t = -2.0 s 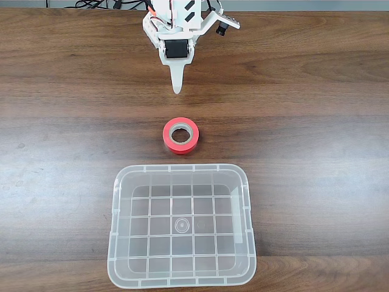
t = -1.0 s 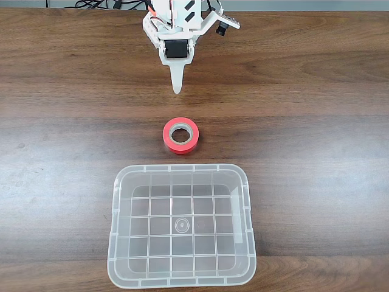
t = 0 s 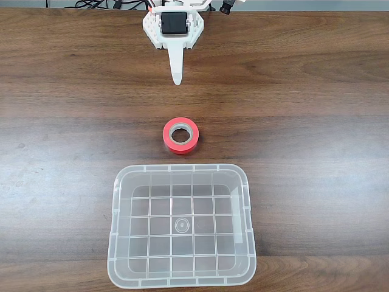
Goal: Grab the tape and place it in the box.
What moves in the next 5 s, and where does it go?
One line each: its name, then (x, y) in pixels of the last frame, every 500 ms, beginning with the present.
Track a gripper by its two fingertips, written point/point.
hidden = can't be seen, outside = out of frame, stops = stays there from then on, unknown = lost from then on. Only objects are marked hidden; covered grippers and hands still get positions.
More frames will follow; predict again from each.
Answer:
red tape roll: (181, 136) (181, 136) (181, 136) (181, 136) (181, 136) (181, 135) (182, 131) (179, 127) (174, 116) (172, 118) (175, 167)
gripper: (177, 87)/(177, 87) (177, 82)/(177, 82) (169, 111)/(169, 111) (169, 129)/(169, 129) (180, 122)/(183, 135) (179, 114)/(182, 125) (180, 119)/(181, 124) (180, 119)/(181, 123) (171, 104)/(172, 108) (170, 100)/(171, 104) (169, 142)/(169, 146)

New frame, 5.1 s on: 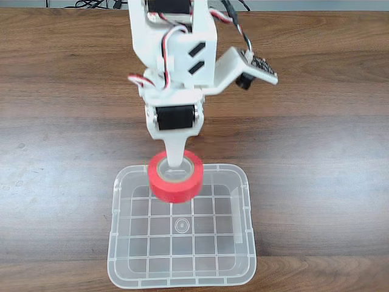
red tape roll: (176, 176) (190, 217) (191, 224) (193, 230) stops
gripper: (173, 158)/(174, 163) (187, 198)/(188, 203) (187, 202)/(190, 216) (187, 197)/(190, 212) (186, 155)/(186, 156) (181, 79)/(181, 79) (182, 74)/(182, 74) (181, 93)/(181, 93) stops

